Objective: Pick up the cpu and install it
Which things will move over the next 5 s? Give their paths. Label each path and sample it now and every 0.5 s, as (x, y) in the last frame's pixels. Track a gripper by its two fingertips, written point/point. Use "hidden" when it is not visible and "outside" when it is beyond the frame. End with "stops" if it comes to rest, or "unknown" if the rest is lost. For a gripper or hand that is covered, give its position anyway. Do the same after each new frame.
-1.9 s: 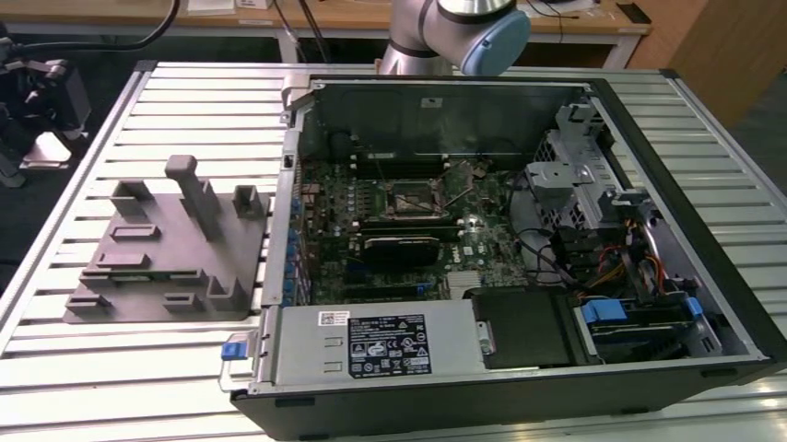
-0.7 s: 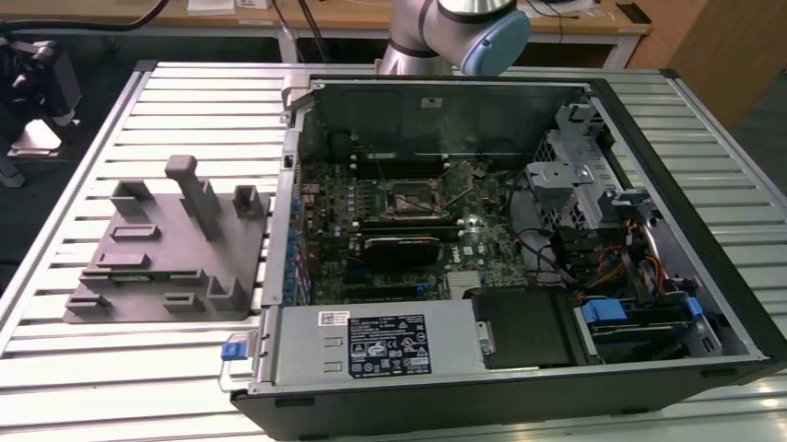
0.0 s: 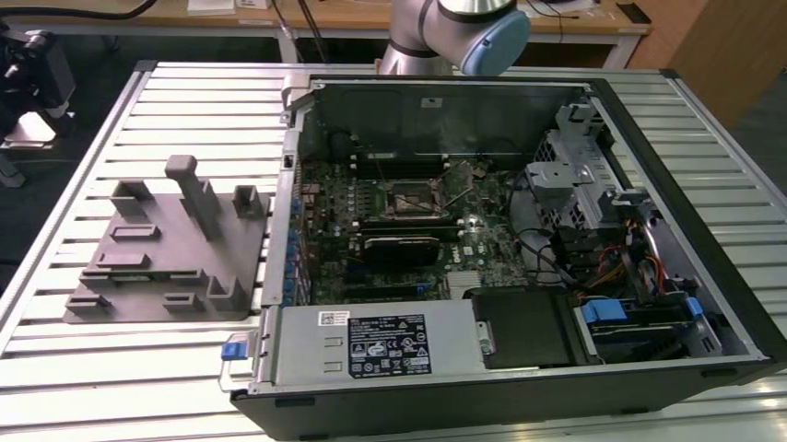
silver square CPU: (30, 130) (29, 129) (30, 129) (36, 129) (44, 129) (55, 129) (66, 128) (76, 128) (89, 128) (103, 127) (117, 127)
gripper: (73, 141)/(27, 140) (72, 139)/(26, 139) (73, 139)/(27, 138) (78, 139)/(32, 138) (86, 139)/(40, 138) (94, 139)/(48, 138) (106, 138)/(60, 138) (116, 138)/(70, 138) (128, 138)/(82, 138) (140, 138)/(94, 138) (152, 138)/(107, 138)

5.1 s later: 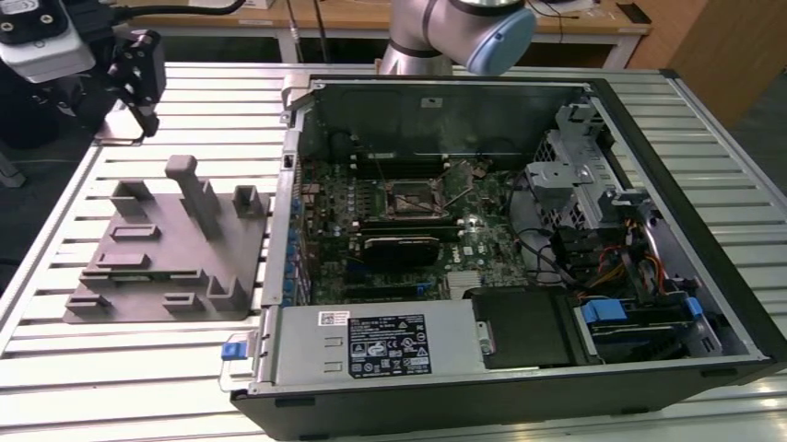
silver square CPU: (119, 126) (132, 126) (136, 123) (135, 121) (135, 119) (142, 119) (153, 119) (165, 119) (177, 119) (189, 119) (199, 119)
gripper: (155, 138)/(110, 138) (169, 138)/(124, 138) (172, 136)/(127, 136) (171, 132)/(126, 131) (171, 131)/(126, 131) (177, 131)/(132, 131) (187, 131)/(142, 131) (200, 131)/(155, 131) (212, 131)/(167, 130) (223, 131)/(178, 130) (232, 131)/(188, 130)

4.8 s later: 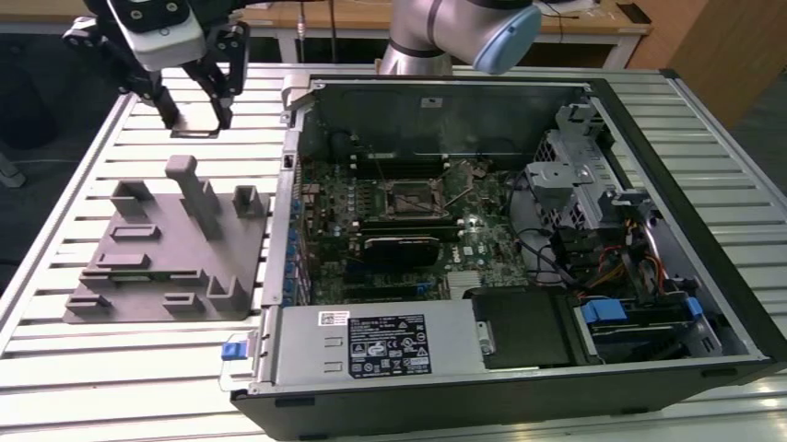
silver square CPU: (195, 119) (205, 119) (216, 119) (228, 119) (241, 119) (253, 119) (266, 119) (280, 119) (296, 119) (312, 119) (328, 119)
gripper: (228, 131)/(184, 130) (237, 131)/(193, 130) (248, 131)/(204, 130) (259, 131)/(215, 130) (271, 131)/(227, 130) (283, 130)/(239, 130) (295, 130)/(251, 130) (308, 130)/(264, 130) (323, 130)/(280, 130) (338, 130)/(295, 130) (353, 130)/(310, 130)

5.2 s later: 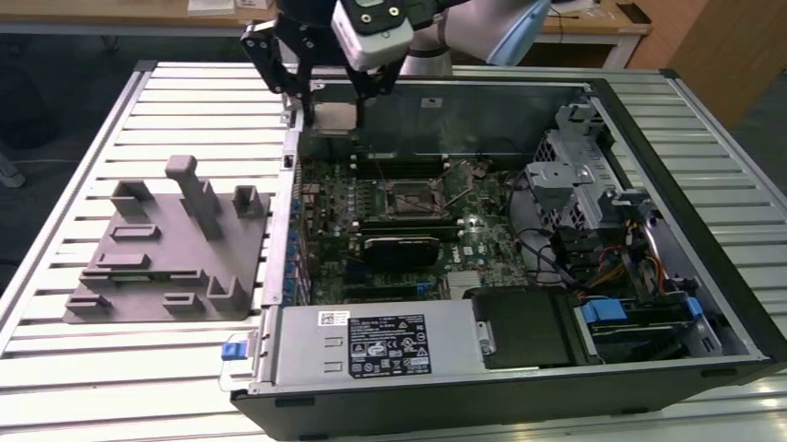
silver square CPU: (334, 119) (349, 119) (363, 119) (377, 119) (391, 119) (401, 122) (407, 126) (413, 130) (419, 135) (422, 140) (423, 147)
gripper: (359, 130)/(316, 129) (373, 130)/(331, 129) (385, 130)/(344, 129) (399, 130)/(357, 129) (412, 130)/(370, 129) (426, 130)/(385, 129) (435, 132)/(395, 132) (438, 138)/(398, 138) (440, 145)/(400, 144) (441, 150)/(402, 150) (441, 155)/(403, 155)

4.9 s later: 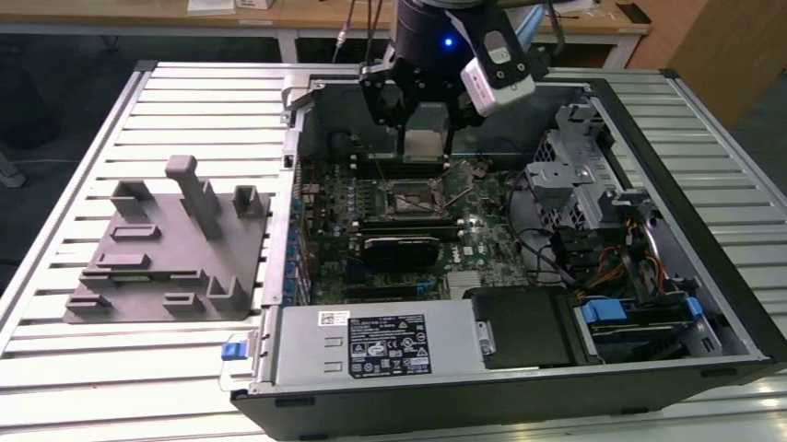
silver square CPU: (423, 146) (424, 151) (424, 156) (423, 161) (423, 166) (423, 171) (422, 174) stops
gripper: (441, 154)/(403, 154) (442, 160)/(404, 159) (442, 165)/(404, 165) (441, 170)/(404, 170) (440, 175)/(404, 175) (439, 180)/(404, 180) (439, 184)/(404, 184) stops

